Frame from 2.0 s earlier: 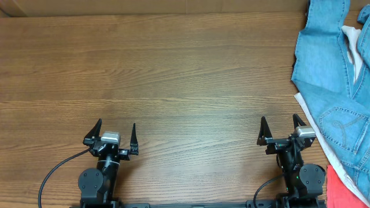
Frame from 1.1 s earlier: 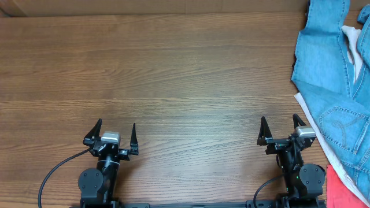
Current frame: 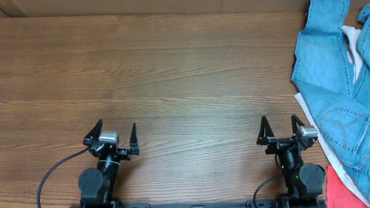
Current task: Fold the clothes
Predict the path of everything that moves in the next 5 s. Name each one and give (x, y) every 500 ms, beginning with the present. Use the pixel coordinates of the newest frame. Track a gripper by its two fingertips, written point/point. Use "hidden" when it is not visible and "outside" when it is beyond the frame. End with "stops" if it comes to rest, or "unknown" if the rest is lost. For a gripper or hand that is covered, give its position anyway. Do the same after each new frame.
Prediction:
blue denim jeans: (340, 87) (340, 87) (340, 87) (340, 87) (340, 87) (339, 82) (339, 77) (331, 69) (314, 61) (283, 65) (269, 74)
robot's left gripper: (102, 120)/(133, 123) (94, 118)/(128, 121) (93, 109)/(127, 110) (93, 105)/(127, 106) (93, 105)/(127, 106) (93, 104)/(127, 105) (93, 104)/(127, 105) (92, 101)/(126, 102) (91, 97)/(125, 98) (92, 97)/(126, 98) (93, 95)/(127, 96)
robot's right gripper: (263, 118)/(292, 117) (271, 115)/(301, 117) (285, 90)/(316, 99) (355, 86)/outside outside outside outside (315, 43)/(317, 43) (230, 36)/(231, 36) (162, 54)/(175, 48) (232, 38)/(252, 37)

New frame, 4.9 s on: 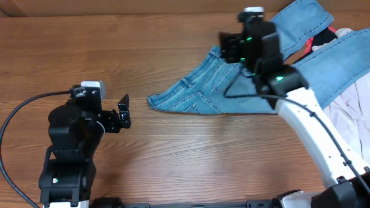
blue denim jeans: (269, 74) (269, 74) (269, 74) (268, 73) (265, 78) (260, 90) (250, 113) (250, 113) (247, 109) (243, 102) (179, 82)
robot's left gripper: (92, 95)/(126, 96) (98, 96)/(130, 95) (100, 97)/(131, 95) (100, 97)/(131, 95) (100, 96)/(131, 95) (98, 88)/(130, 87) (99, 90)/(130, 89) (121, 112)/(147, 110) (135, 133)/(153, 128) (142, 122)/(143, 122) (53, 51)/(67, 44)
robot's right gripper: (220, 36)/(240, 35) (228, 54)/(249, 49) (222, 62)/(241, 54) (233, 60)/(233, 60) (241, 55)/(241, 55) (223, 140)/(224, 139) (226, 157)/(234, 154) (209, 128)/(221, 124) (213, 119)/(227, 115) stops

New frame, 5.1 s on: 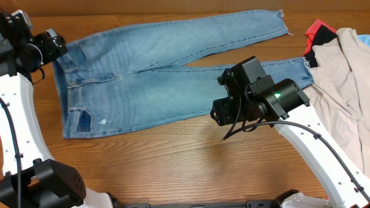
blue denim jeans: (164, 77) (164, 77) (164, 77) (164, 77) (164, 77) (157, 80) (138, 91) (138, 91) (138, 91) (146, 89) (164, 100)
robot's left gripper: (40, 56)/(66, 42) (70, 118)/(95, 101) (67, 138)/(87, 118) (71, 144)/(84, 126) (77, 141)/(85, 129) (78, 138)/(78, 138) (49, 148)/(49, 148) (48, 147)/(48, 147) (48, 147)/(48, 147) (51, 145)/(51, 145) (45, 136)/(45, 136)
robot's right gripper: (212, 116)/(226, 112) (211, 112)/(227, 108) (211, 112)/(228, 108) (212, 113)/(228, 108) (212, 113)/(228, 109) (211, 111)/(228, 107) (237, 78)/(259, 80) (266, 100)/(283, 110) (269, 99)/(279, 106) (284, 102)/(284, 102) (315, 100)/(315, 100)

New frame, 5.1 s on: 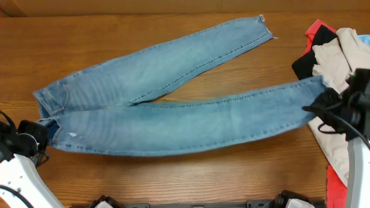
blue denim jeans: (168, 103) (172, 116) (171, 107) (170, 98) (169, 91) (169, 89) (177, 89) (176, 92) (162, 86) (156, 75) (150, 74)
robot's left gripper: (44, 138)/(44, 138) (49, 152)/(49, 152) (40, 157)/(40, 157) (41, 143)/(41, 143) (43, 130)/(43, 130) (59, 130)/(59, 130) (78, 143)/(78, 143) (71, 156)/(71, 156) (35, 119)/(35, 119) (2, 95)/(2, 95) (11, 109)/(11, 109)
robot's right gripper: (319, 105)/(319, 105) (333, 129)/(333, 129) (337, 130)/(337, 131) (320, 100)/(320, 100) (302, 64)/(302, 64) (301, 53)/(301, 53) (314, 57)/(314, 57) (315, 55)/(315, 55) (303, 60)/(303, 60) (283, 62)/(283, 62) (283, 61)/(283, 61)

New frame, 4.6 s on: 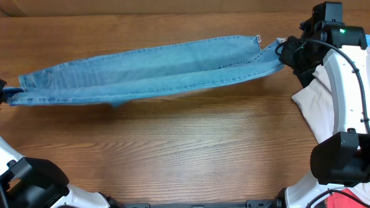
blue denim jeans: (155, 72) (149, 75) (143, 77) (142, 79) (143, 78) (144, 78) (142, 79) (142, 79) (145, 83) (146, 94) (148, 96)
robot's left gripper: (3, 98)/(3, 98) (12, 109)/(12, 109) (13, 97)/(13, 97) (17, 89)/(18, 89) (32, 89)/(32, 89) (32, 86)/(32, 86) (18, 93)/(33, 69) (38, 85)/(45, 78) (65, 105)/(65, 105) (66, 137)/(67, 137) (66, 136)/(66, 136)
robot's right gripper: (283, 61)/(283, 61) (282, 61)/(282, 61) (275, 60)/(275, 60) (272, 69)/(272, 70) (270, 70)/(270, 70) (270, 68)/(270, 68) (270, 69)/(271, 69) (271, 72)/(271, 72) (271, 73)/(271, 73) (272, 75)/(272, 75) (272, 66)/(273, 66)

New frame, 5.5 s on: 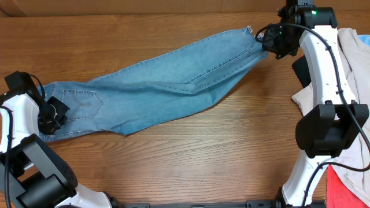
blue denim jeans: (155, 88) (155, 88) (154, 88) (156, 86) (159, 82) (159, 82) (159, 82) (159, 81) (159, 82) (159, 84) (161, 89)
robot's left gripper: (64, 122)/(64, 122) (62, 124)/(70, 115) (62, 128)/(72, 116) (62, 128)/(72, 116) (62, 128)/(72, 116) (62, 128)/(72, 116) (61, 129)/(71, 118) (41, 116)/(54, 101) (42, 100)/(53, 88) (64, 104)/(65, 104) (57, 126)/(58, 123)
robot's right gripper: (266, 49)/(268, 49) (269, 47)/(270, 47) (262, 48)/(264, 48) (269, 48)/(269, 49) (286, 44)/(287, 44) (274, 0)/(289, 15) (262, 41)/(284, 54) (279, 47)/(305, 61) (277, 51)/(304, 64) stops

